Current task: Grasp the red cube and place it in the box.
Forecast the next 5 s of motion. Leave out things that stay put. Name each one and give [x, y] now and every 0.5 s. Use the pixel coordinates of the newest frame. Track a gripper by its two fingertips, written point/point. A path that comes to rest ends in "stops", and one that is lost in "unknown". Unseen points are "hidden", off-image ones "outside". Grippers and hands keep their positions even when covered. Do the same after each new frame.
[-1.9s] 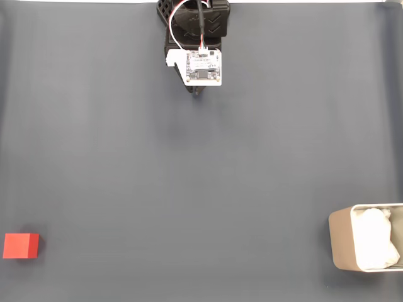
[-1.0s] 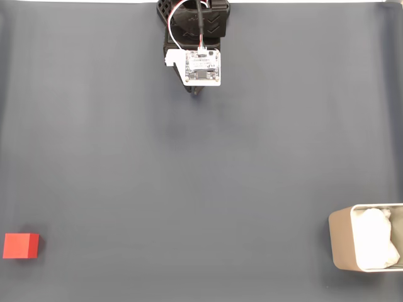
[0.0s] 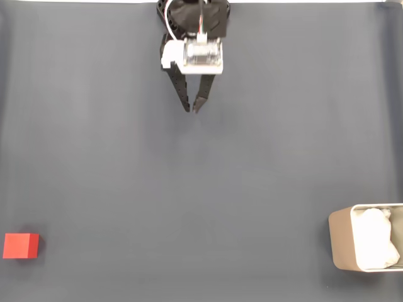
gripper: [200, 106]/[200, 106] [204, 106]/[204, 106] [200, 117]/[200, 117] [166, 138]/[166, 138] [98, 160]/[98, 161] [61, 186]/[60, 187] [32, 212]/[23, 218] [12, 227]/outside [7, 235]/outside [1, 240]/outside [14, 236]/outside

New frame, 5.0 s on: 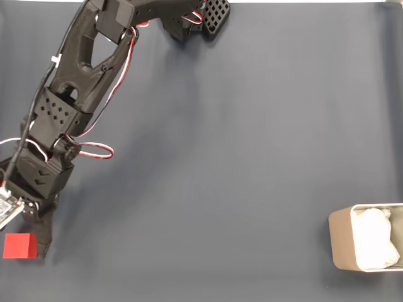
red cube: [21, 246] [21, 246] [21, 246] [23, 247] [25, 248] [27, 249] [27, 249] [26, 249] [27, 249] [26, 249] [43, 255]
gripper: [14, 236]/outside [19, 236]/outside [21, 241]/outside [23, 247]/outside [28, 250]/outside [31, 247]/[8, 263] [22, 251]/[1, 265] [29, 247]/[8, 262] [31, 247]/[12, 261] [32, 247]/[21, 255] [33, 247]/[23, 256]

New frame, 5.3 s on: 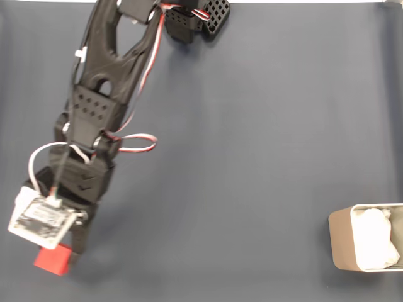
red cube: [54, 259] [168, 248] [282, 237] [348, 227] [382, 226] [386, 238] [387, 237] [389, 236] [390, 236] [370, 241] [365, 242]
gripper: [60, 254]/[51, 264] [160, 258]/[157, 270] [277, 240]/[284, 250] [346, 221]/[358, 229] [377, 226]/[391, 234] [381, 239]/[394, 248] [383, 240]/[395, 249] [388, 236]/[400, 245] [387, 236]/[400, 245] [388, 236]/outside [387, 235]/outside

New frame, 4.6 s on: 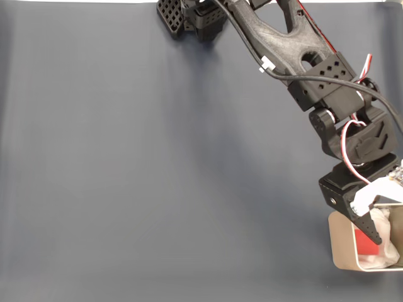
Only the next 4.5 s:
gripper: [388, 236]/outside [387, 235]/outside [390, 235]/outside [376, 233]/[381, 237] [233, 213]/[233, 213] [204, 132]/[204, 132] [202, 101]/[202, 101] [199, 76]/[199, 76] stops

